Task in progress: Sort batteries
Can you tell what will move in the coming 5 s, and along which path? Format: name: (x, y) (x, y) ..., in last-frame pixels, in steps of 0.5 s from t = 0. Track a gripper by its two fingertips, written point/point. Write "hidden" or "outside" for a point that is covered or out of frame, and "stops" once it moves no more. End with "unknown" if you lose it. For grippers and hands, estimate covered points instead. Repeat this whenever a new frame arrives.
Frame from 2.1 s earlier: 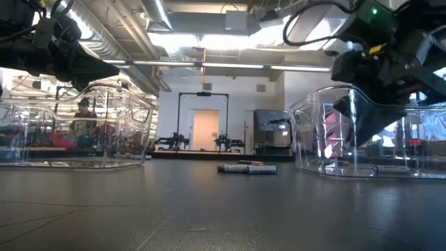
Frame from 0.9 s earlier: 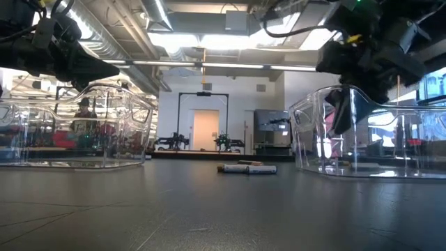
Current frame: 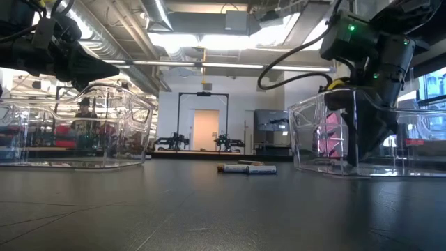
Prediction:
clear plastic bin: (371, 132) (371, 132) (371, 132) (374, 132) (375, 131) (376, 131) (377, 130) (394, 126) (411, 121) (422, 119) (423, 120)
right gripper: (350, 165)/(355, 166) (350, 166)/(355, 167) (356, 124)/(361, 124) (404, 134)/(422, 131) (406, 123)/(416, 121) (422, 117)/(426, 118) (443, 116)/(445, 117) outside outside outside outside

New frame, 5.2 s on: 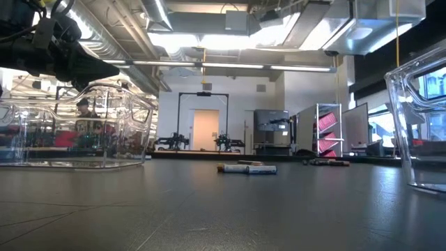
grey battery: (305, 162) (305, 162) (305, 162) (305, 162) (306, 162) (308, 162) (303, 162) (300, 162) (309, 116) (323, 53) hidden
right gripper: outside (307, 56)/(315, 57) (298, 101)/(309, 102) (289, 145)/(304, 146) (290, 162)/(304, 163) (297, 161)/(309, 161) (294, 164)/(306, 163) (294, 165)/(301, 165) (304, 117)/(310, 118) (319, 53)/(325, 55) outside

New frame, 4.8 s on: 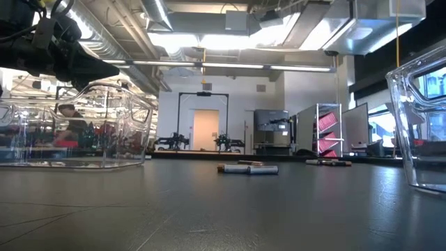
silver battery: (314, 162) (314, 162) (314, 162) (314, 162) (314, 162) (314, 162) (314, 162) (314, 162) (314, 162) (309, 156) (314, 128)
right gripper: outside outside outside outside outside (326, 79)/(332, 79) (311, 125)/(318, 125) (305, 155)/(315, 154) (309, 166)/(321, 165) (310, 158)/(315, 158) (315, 128)/(320, 128)

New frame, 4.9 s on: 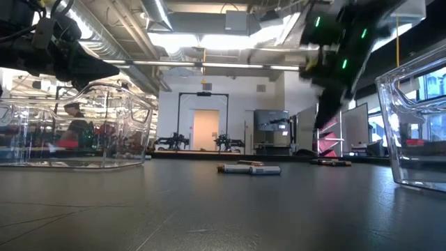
black and copper battery: (328, 162) (328, 162) (328, 162) (328, 162) (328, 162) (328, 162) (328, 162) (328, 162) (328, 162) (324, 162) (307, 162)
right gripper: (315, 128)/(320, 128) outside outside outside outside outside outside (337, 116)/(348, 117) (325, 155)/(338, 157) (324, 164)/(335, 165) (310, 154)/(317, 155)

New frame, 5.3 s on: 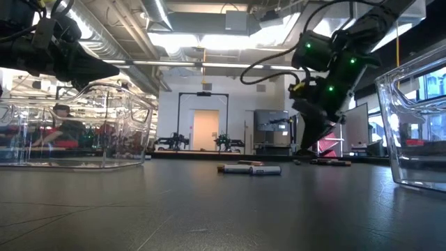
black and copper battery: (297, 162) (272, 162) (264, 161) (238, 149) (207, 139) (212, 155) (218, 164) (221, 162) (217, 162) (217, 162) (193, 122)
left gripper: (120, 70)/(118, 73) (120, 70)/(118, 73) (120, 70)/(118, 73) (121, 59)/(120, 63) (131, 46)/(129, 52) (154, 52)/(150, 63) (167, 59)/(161, 71) (164, 64)/(161, 75) (164, 64)/(161, 75) (164, 66)/(161, 76) (163, 61)/(162, 70)
right gripper: (301, 148)/(306, 149) (264, 153)/(279, 153) (256, 160)/(270, 160) (231, 148)/(239, 150) (198, 135)/(205, 139) (201, 150)/(209, 154) (208, 161)/(216, 163) (213, 163)/(220, 164) (208, 165)/(215, 166) (208, 165)/(214, 166) (189, 123)/(193, 125)

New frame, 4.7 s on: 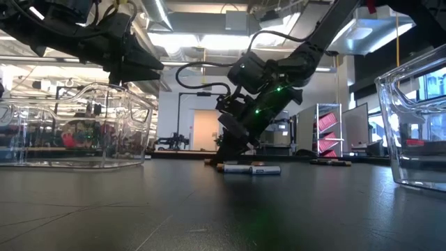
black and copper battery: (217, 162) (181, 98) (166, 49) (169, 24) (169, 13) (169, 7) (170, 7) (171, 6) (167, 12) (144, 43) (82, 84)
left gripper: (164, 67)/(160, 77) (164, 55)/(165, 66) (169, 37)/(171, 51) (169, 9)/(170, 23) (172, 2)/(172, 14) (174, 2)/(176, 12) (175, 3)/(176, 11) (175, 3)/(176, 10) (172, 10)/(172, 16) (150, 40)/(148, 44) (91, 87)/(88, 89)
right gripper: (208, 165)/(214, 165) (179, 98)/(182, 101) (164, 49)/(166, 54) (167, 27)/(169, 33) (169, 16)/(170, 21) (169, 8)/(171, 14) (170, 8)/(171, 14) (170, 8)/(172, 14) (172, 18)/(174, 25) (179, 71)/(180, 75) (182, 91)/(185, 95)

